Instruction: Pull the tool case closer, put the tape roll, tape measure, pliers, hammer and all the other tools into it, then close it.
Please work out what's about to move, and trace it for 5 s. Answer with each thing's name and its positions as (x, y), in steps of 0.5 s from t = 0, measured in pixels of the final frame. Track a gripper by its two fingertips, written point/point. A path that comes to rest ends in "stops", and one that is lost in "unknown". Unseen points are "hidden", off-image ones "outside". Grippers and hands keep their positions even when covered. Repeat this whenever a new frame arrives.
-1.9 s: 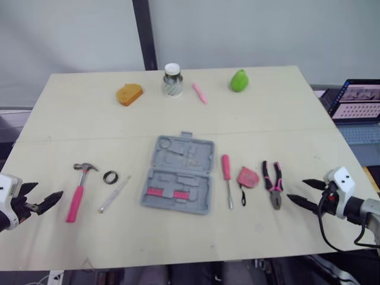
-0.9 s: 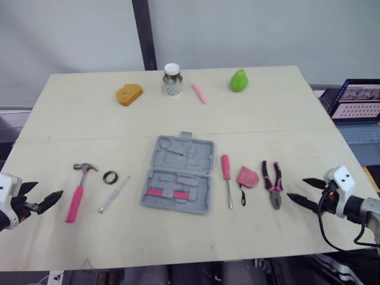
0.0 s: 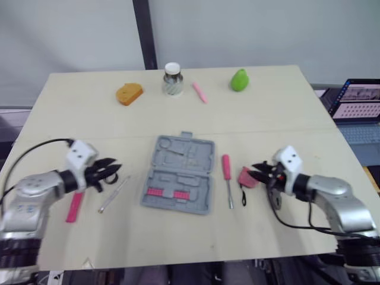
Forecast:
gray tool case: (180, 174) (180, 174) (180, 174) (179, 186) (178, 201) (177, 218) (177, 222) (177, 226) (177, 229) (177, 232) (177, 233)
left gripper: (116, 159)/(122, 164) (148, 168)/(150, 169) (154, 164)/(156, 166) (150, 179)/(152, 181) (147, 197)/(148, 199) (143, 216)/(143, 218) (141, 221)/(141, 222) (142, 223)/(142, 224) (144, 225)/(144, 226) (144, 227)/(145, 228) (143, 229)/(144, 230)
right gripper: (251, 165)/(246, 172) (222, 170)/(221, 172) (215, 175)/(214, 176) (210, 183)/(210, 185) (207, 195)/(206, 196) (208, 210)/(208, 212) (207, 214)/(207, 216) (207, 217)/(207, 219) (208, 220)/(207, 221) (208, 222)/(207, 224) (208, 223)/(208, 224)

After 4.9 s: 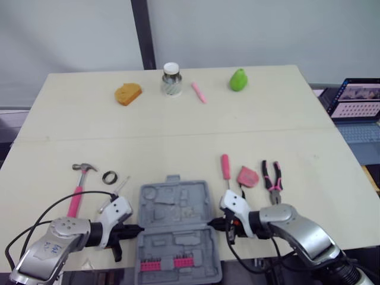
black tape roll: (110, 178) (110, 178) (110, 178) (110, 178) (109, 178) (108, 178) (107, 179) (107, 179) (107, 179) (117, 179) (133, 179)
left gripper: (144, 229)/(145, 230) (141, 229)/(142, 230) (129, 223)/(131, 226) (67, 200)/(82, 206) (21, 202)/(46, 207) (59, 183)/(79, 196) (99, 170)/(109, 184) (108, 172)/(113, 182) (109, 175)/(114, 186) (120, 178)/(124, 187) (137, 180)/(139, 186)
right gripper: (207, 223)/(207, 224) (211, 223)/(211, 224) (224, 217)/(224, 220) (284, 189)/(277, 199) (320, 181)/(306, 193) (281, 167)/(272, 186) (231, 159)/(226, 186) (213, 162)/(209, 192) (211, 164)/(206, 194) (212, 165)/(207, 196) (215, 167)/(211, 198)

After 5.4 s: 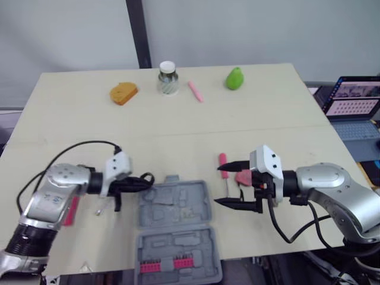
black tape roll: (147, 179) (153, 192) (150, 192) stops
left gripper: (150, 182)/(151, 185) (156, 192)/(157, 197) (154, 193)/(154, 197) (151, 193)/(152, 199) (152, 190)/(154, 203) (150, 184)/(150, 191) (149, 187)/(151, 192) (150, 188)/(153, 195) (151, 190)/(153, 197) stops

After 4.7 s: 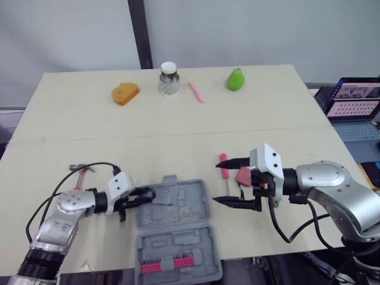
pink tape measure: (246, 177) (246, 177) (246, 177) (246, 177) (245, 177) (244, 177) (243, 176) (243, 176) (242, 173) (241, 175) (242, 184)
left gripper: (150, 191)/(153, 199) (151, 190)/(153, 199) (135, 186)/(141, 197) (66, 177)/(89, 188) (37, 187)/(63, 195) (99, 182)/(116, 200) (164, 178)/(172, 204) (179, 180)/(185, 208) (183, 181)/(189, 209) (183, 184)/(188, 212) (182, 192)/(185, 222)
right gripper: (215, 166)/(212, 198) (215, 165)/(212, 197) (230, 164)/(225, 193) (292, 166)/(277, 183) (310, 168)/(292, 181) (283, 176)/(262, 188) (253, 190)/(238, 197) (244, 191)/(236, 194) (237, 184)/(233, 188) (237, 186)/(234, 190) (244, 199)/(241, 202)

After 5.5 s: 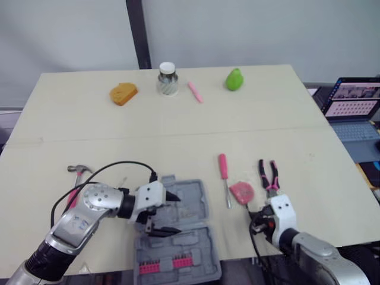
pink tape measure: (242, 193) (244, 203) (246, 214) (246, 215) (248, 216) (248, 216) (248, 216) (247, 215) (245, 212) (242, 209) (239, 206)
left gripper: (181, 200)/(182, 231) (179, 205)/(179, 237) (178, 210)/(177, 243) (178, 211)/(178, 244) (176, 212)/(180, 247) (179, 210)/(185, 247) (180, 208)/(186, 244) (183, 208)/(188, 244) (181, 207)/(187, 242) (176, 204)/(184, 238) (171, 201)/(181, 234)
right gripper: (251, 213)/(249, 214) (250, 224)/(248, 225) (249, 235)/(246, 236) (251, 230)/(248, 235) (257, 200)/(261, 231) (243, 201)/(254, 229) (243, 201)/(252, 227) (243, 199)/(252, 226) (242, 198)/(249, 224) (239, 195)/(245, 220) (236, 193)/(241, 216)

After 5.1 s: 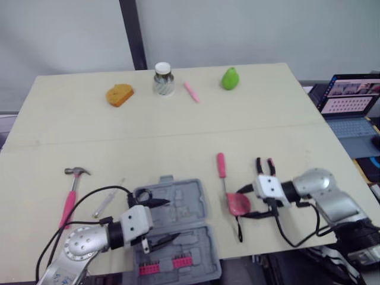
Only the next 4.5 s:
pink tape measure: (238, 205) (212, 190) (197, 187) (191, 191) (185, 193) stops
left gripper: (170, 201)/(180, 233) (157, 199)/(172, 226) (153, 198)/(169, 224) (154, 198)/(171, 224) (155, 198)/(172, 224) (156, 198)/(172, 224) (156, 198)/(173, 224) (157, 196)/(173, 223) stops
right gripper: (235, 192)/(240, 216) (211, 182)/(215, 199) (197, 180)/(202, 195) (191, 184)/(196, 199) (186, 186)/(191, 201) (185, 184)/(190, 201) (185, 182)/(189, 201) (181, 179)/(181, 191) (180, 184)/(180, 197) (178, 183)/(178, 196)

